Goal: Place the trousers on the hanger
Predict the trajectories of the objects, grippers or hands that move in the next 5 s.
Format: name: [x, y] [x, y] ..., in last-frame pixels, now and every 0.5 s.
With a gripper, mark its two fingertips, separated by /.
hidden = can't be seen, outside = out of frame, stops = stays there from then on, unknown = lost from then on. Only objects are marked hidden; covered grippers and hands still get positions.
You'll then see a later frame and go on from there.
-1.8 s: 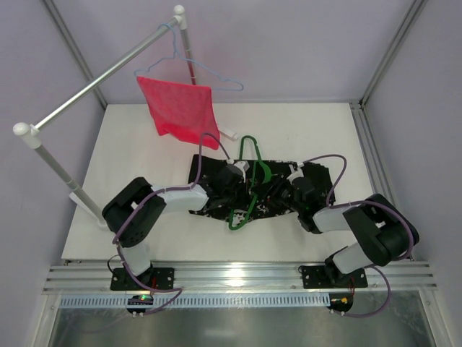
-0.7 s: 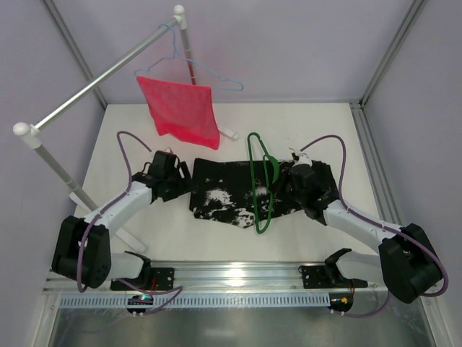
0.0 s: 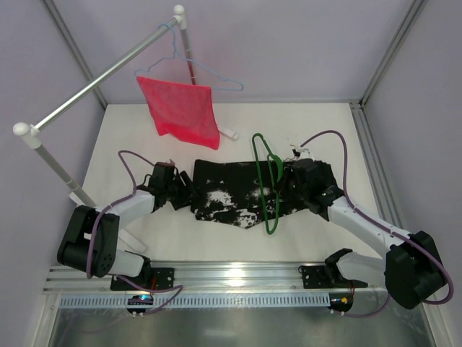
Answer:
black and white trousers: [258, 191] [257, 188] [273, 187] [280, 188] [280, 185] [282, 190] [286, 192] stops
green hanger: [269, 181] [270, 182] [270, 184] [271, 184] [272, 184] [273, 185] [276, 187] [274, 187] stops
robot's left gripper: [191, 203]/[201, 196] [194, 188]/[194, 188] [235, 167]/[235, 167] [273, 180]/[275, 179] [259, 159]/[262, 158] [266, 193]/[267, 193] [270, 194]/[271, 194] [263, 192]/[269, 192] [265, 186]/[269, 184] [272, 192]/[273, 192] [273, 194]/[275, 193]
robot's right gripper: [277, 187]/[277, 187] [277, 191]/[277, 191] [277, 191]/[277, 191] [277, 192]/[277, 192] [277, 192]/[277, 192] [279, 194]/[279, 194] [278, 194]/[278, 194] [277, 194]/[277, 194] [277, 194]/[277, 194] [277, 196]/[277, 196] [274, 196]/[274, 196]

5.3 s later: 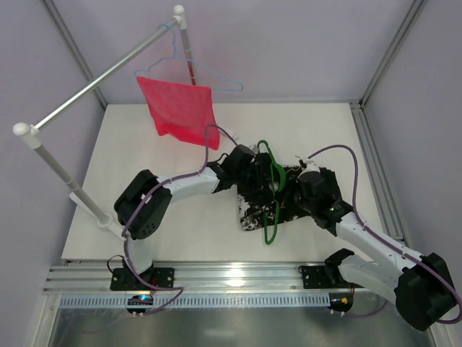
black and white trousers: [286, 193] [287, 194] [287, 194] [287, 194] [286, 194] [286, 194] [285, 194] [284, 194] [274, 194] [268, 194] [272, 192]
green hanger: [273, 189] [274, 191] [270, 191] [266, 192] [262, 192] [260, 191] [257, 190] [256, 189] [244, 189] [233, 191] [233, 193]
robot's left gripper: [267, 194]/[271, 193] [270, 208]/[274, 207] [246, 190]/[255, 187] [250, 184]/[262, 184] [259, 189]/[271, 190] [259, 188]/[261, 188] [252, 188]/[259, 188] [258, 189]/[259, 189] [238, 189]/[238, 189] [226, 192]/[226, 192] [237, 193]/[237, 193]
robot's right gripper: [276, 197]/[276, 197] [277, 198]/[277, 199] [269, 194]/[275, 196] [263, 203]/[267, 204] [259, 206]/[262, 207] [261, 208]/[269, 209] [274, 186]/[287, 190] [270, 188]/[283, 192] [248, 190]/[251, 190] [272, 190]/[273, 190] [282, 203]/[283, 203]

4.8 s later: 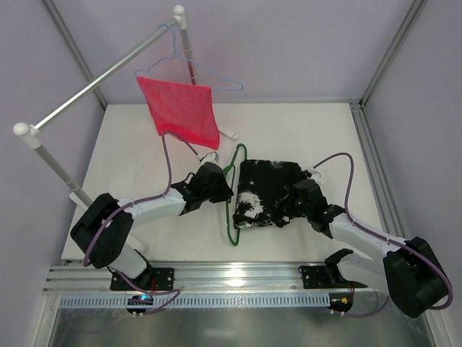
black and white trousers: [270, 194] [276, 189] [282, 187] [286, 192] [287, 195] [289, 197] [289, 199] [289, 199] [289, 200] [289, 200] [285, 197]
green hanger: [232, 192] [235, 193] [238, 194] [242, 194] [243, 197] [244, 200] [245, 202] [245, 202] [246, 202] [247, 201] [245, 195]
robot's left gripper: [231, 194]/[232, 194] [238, 194]/[238, 194] [233, 198]/[233, 198] [242, 197]/[242, 197] [246, 202]/[246, 202] [241, 206]/[242, 206] [242, 206]/[243, 206] [243, 205]/[244, 205] [245, 204]/[245, 204] [244, 208]/[248, 207] [247, 207]/[247, 207]
robot's right gripper: [283, 203]/[283, 204] [282, 202]/[282, 202] [306, 190]/[307, 190] [306, 199]/[306, 199] [305, 198]/[305, 198] [318, 198]/[320, 201] [335, 182]/[340, 187] [307, 205]/[308, 207] [273, 197]/[274, 198] [267, 227]/[269, 228] [268, 222]/[269, 222]

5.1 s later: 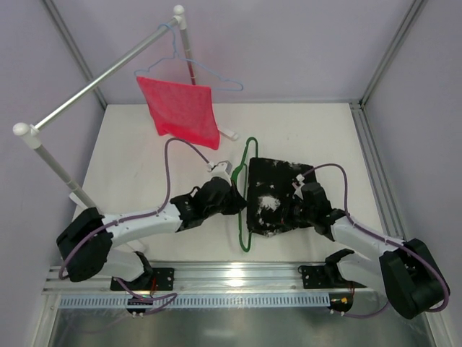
black and white trousers: [284, 195] [263, 188] [243, 181] [235, 177] [234, 177] [232, 176] [230, 176] [205, 179] [188, 184] [191, 189] [193, 191]
green hanger: [244, 192] [232, 183] [220, 174] [215, 171] [212, 172] [207, 173] [204, 173] [188, 175] [180, 180] [193, 181] [197, 181]
robot's left gripper: [245, 202]/[246, 202] [238, 174]/[239, 174] [215, 180]/[216, 180] [217, 181]/[217, 181] [215, 181]/[217, 181] [212, 183]/[219, 182] [204, 185]/[214, 183] [193, 187]/[210, 183] [189, 184]/[208, 182] [201, 192]/[218, 190] [195, 195]/[212, 192]
robot's right gripper: [267, 220]/[268, 220] [248, 206]/[250, 207] [233, 206]/[241, 205] [208, 221]/[217, 215] [204, 218]/[205, 217] [203, 219]/[204, 219] [203, 217]/[205, 217] [202, 216]/[203, 215] [201, 212]/[202, 212] [215, 207]/[216, 207] [222, 202]/[222, 202]

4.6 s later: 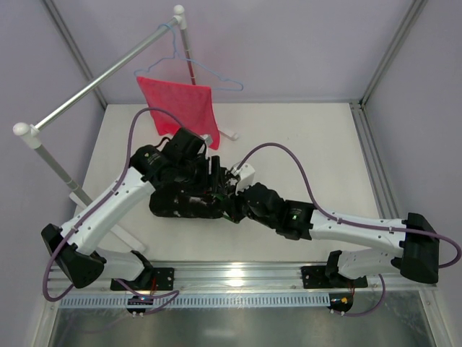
black and white trousers: [192, 191] [193, 192] [195, 192] [197, 190] [197, 177] [185, 165] [169, 160] [155, 153] [146, 153] [167, 161] [182, 169]
green hanger: [198, 181] [196, 181] [195, 181] [194, 180] [188, 168] [171, 151] [154, 134] [140, 123] [132, 122] [160, 124] [181, 129]
robot's left gripper: [208, 196]/[224, 195] [187, 195]/[202, 189] [205, 196]/[220, 186] [211, 192]/[212, 190] [206, 182]/[206, 182] [183, 164]/[184, 163] [165, 145]/[166, 144] [151, 133]/[151, 133] [146, 132]/[146, 132] [186, 138]/[187, 138] [194, 139]/[194, 139]
robot's right gripper: [220, 203]/[221, 202] [222, 203]/[222, 203] [219, 204]/[219, 204] [218, 204]/[218, 204] [210, 199]/[211, 199] [189, 182]/[189, 182] [169, 166]/[170, 165] [154, 155]/[155, 155] [149, 154]/[149, 154] [186, 158]/[187, 158] [194, 158]/[194, 158]

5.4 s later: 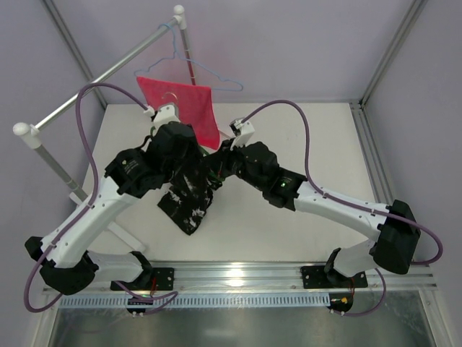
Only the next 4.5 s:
black and white trousers: [186, 184] [183, 191] [188, 190] [204, 186] [218, 182] [225, 182] [227, 183] [224, 181] [228, 178] [223, 180]
green hanger: [183, 145] [177, 160] [187, 160] [203, 163] [212, 165] [217, 166] [215, 163] [210, 160] [208, 159] [207, 161]
robot's left gripper: [187, 155]/[201, 151] [180, 168]/[198, 159] [196, 165]/[198, 164] [214, 167]/[214, 167] [211, 167]/[211, 167] [216, 169]/[216, 169] [214, 164]/[214, 164] [210, 155]/[210, 155] [201, 153]/[202, 153] [200, 156]/[200, 156]
robot's right gripper: [204, 158]/[205, 158] [204, 174]/[204, 174] [205, 184]/[205, 183] [213, 201]/[225, 190] [257, 184]/[269, 183] [256, 170]/[259, 178] [253, 162]/[253, 163] [253, 171]/[253, 171] [265, 159]/[265, 159] [260, 174]/[260, 175]

